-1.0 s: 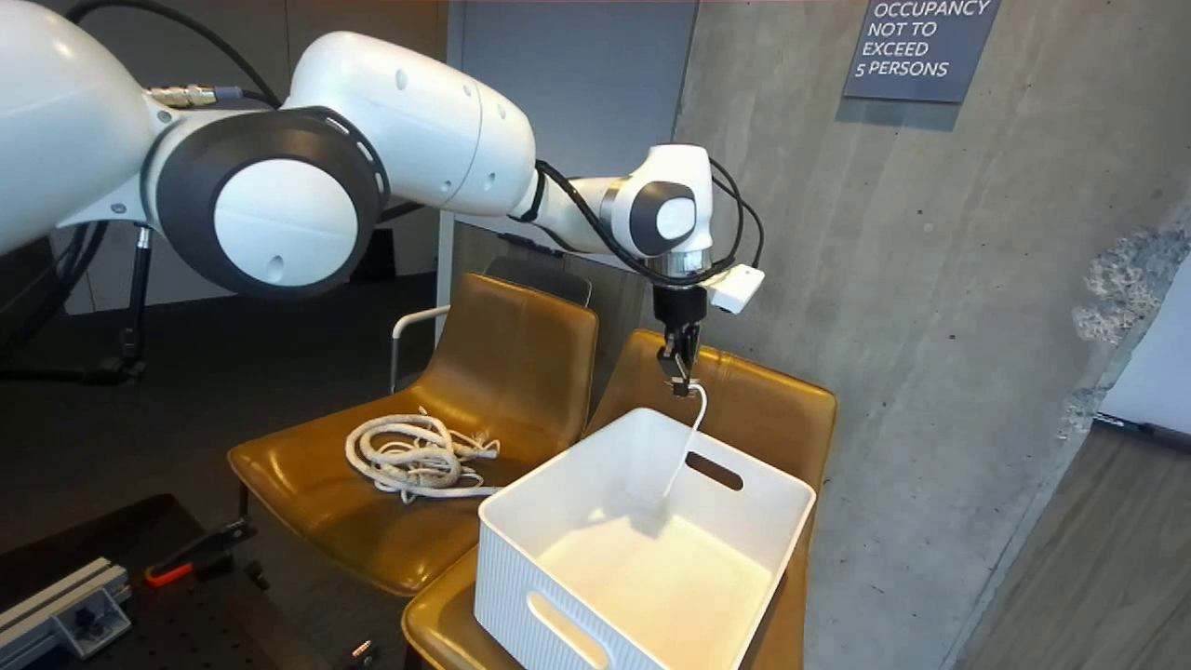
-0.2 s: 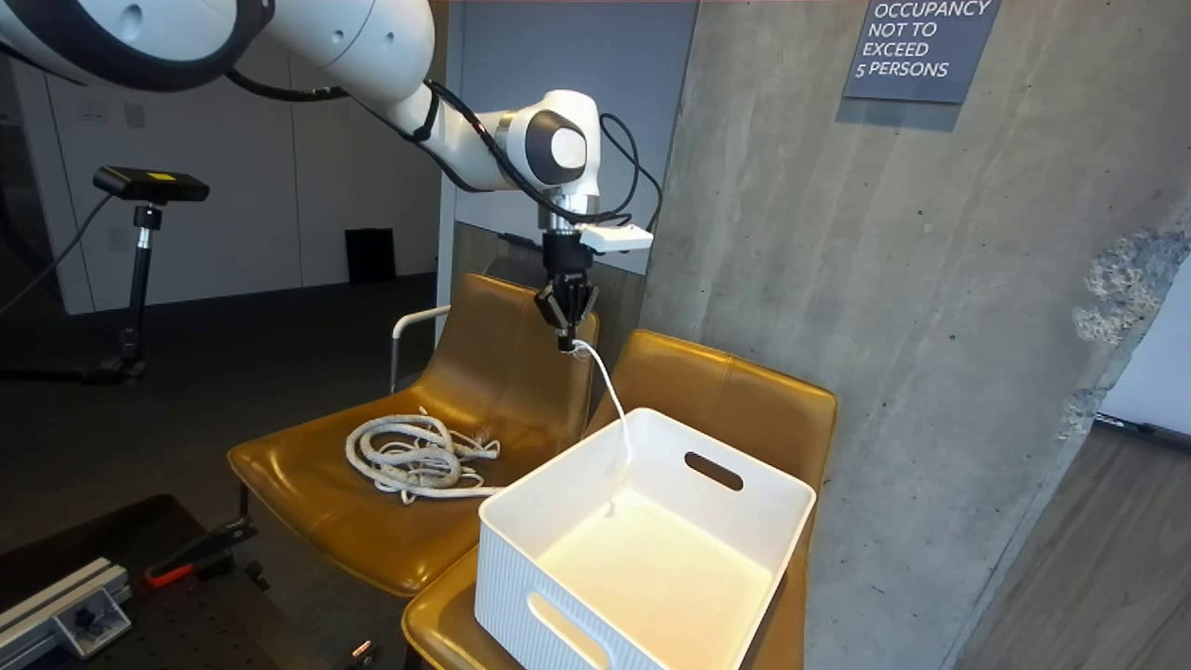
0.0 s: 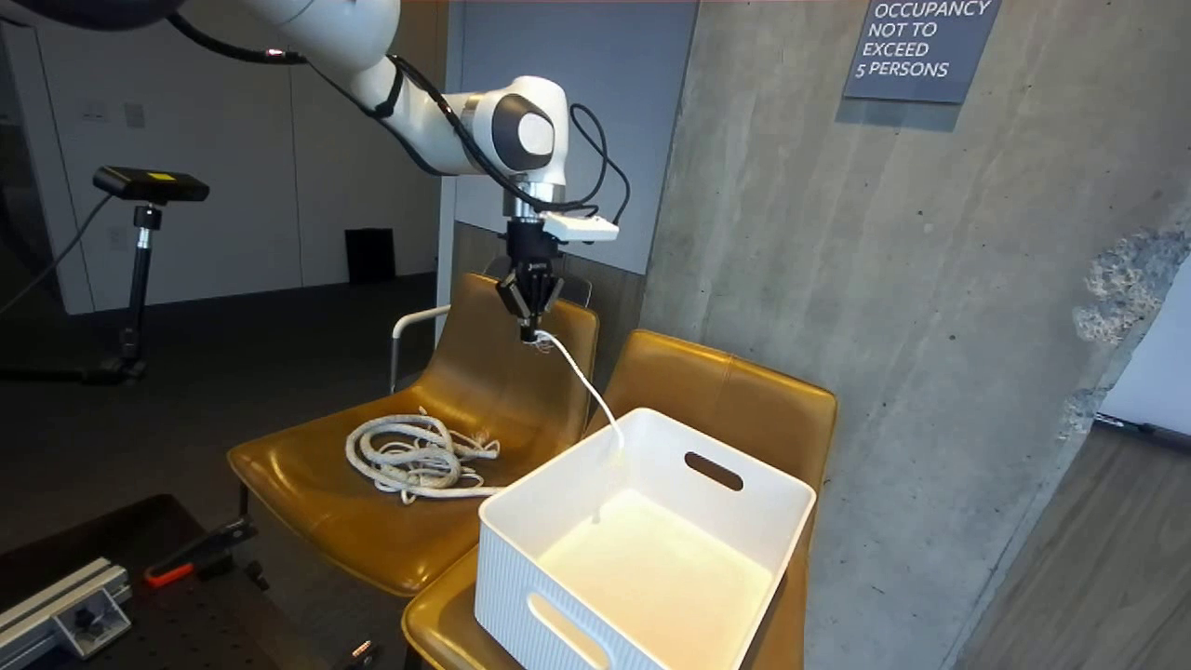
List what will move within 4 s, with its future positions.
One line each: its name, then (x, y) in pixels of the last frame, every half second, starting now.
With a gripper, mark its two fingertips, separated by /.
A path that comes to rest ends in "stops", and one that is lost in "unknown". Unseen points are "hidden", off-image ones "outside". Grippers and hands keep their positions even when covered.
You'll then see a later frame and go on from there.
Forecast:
short white rope: (584, 381) (445, 373) (328, 378) (365, 403) (379, 419) (387, 433) (394, 445) stops
gripper: (532, 340)/(531, 340) (418, 318)/(416, 318) (292, 314)/(290, 315) (335, 343)/(333, 344) (373, 364)/(371, 364) (449, 365)/(428, 373) (499, 368)/(464, 382) stops

